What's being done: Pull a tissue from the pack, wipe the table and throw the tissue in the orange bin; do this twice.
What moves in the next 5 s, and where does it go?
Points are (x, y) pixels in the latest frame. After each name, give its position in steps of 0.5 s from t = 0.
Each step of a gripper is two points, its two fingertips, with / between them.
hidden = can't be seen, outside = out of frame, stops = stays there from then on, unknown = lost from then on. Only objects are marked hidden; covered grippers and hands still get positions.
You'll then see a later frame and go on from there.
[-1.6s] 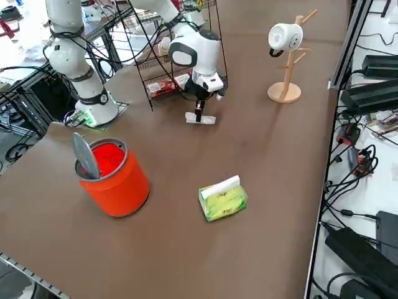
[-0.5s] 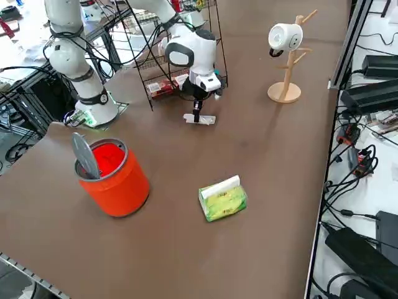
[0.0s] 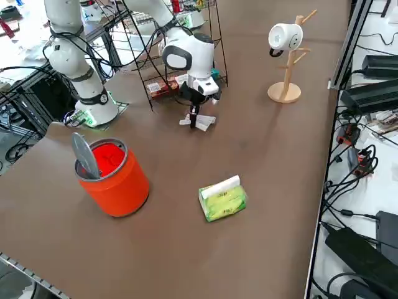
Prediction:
white tissue: (198, 121) (199, 121) (199, 121) (201, 119) (205, 116) (207, 115) (204, 119) (204, 119) (203, 118) (197, 117) (192, 116)
gripper: (193, 126)/(193, 126) (193, 126)/(193, 126) (195, 125)/(195, 124) (207, 117)/(207, 117) (210, 115)/(210, 115) (207, 118)/(207, 118) (203, 124)/(203, 124) (203, 124)/(203, 124) (206, 118)/(206, 118) (206, 111)/(206, 111) (193, 108)/(194, 108)

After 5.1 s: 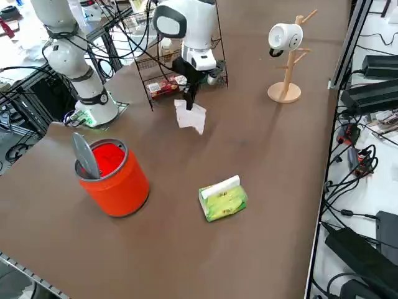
white tissue: (190, 116) (167, 118) (144, 120) (124, 123) (117, 131) (109, 139) (104, 146) (107, 151) (109, 156) hidden hidden
gripper: (190, 108)/(190, 108) (170, 106)/(170, 106) (145, 109)/(145, 109) (118, 111)/(118, 110) (96, 109)/(96, 109) (96, 123)/(96, 123) (104, 140)/(104, 139) (101, 150)/(105, 142) (104, 149)/(115, 131) (104, 148)/(116, 129) (131, 109)/(143, 89)

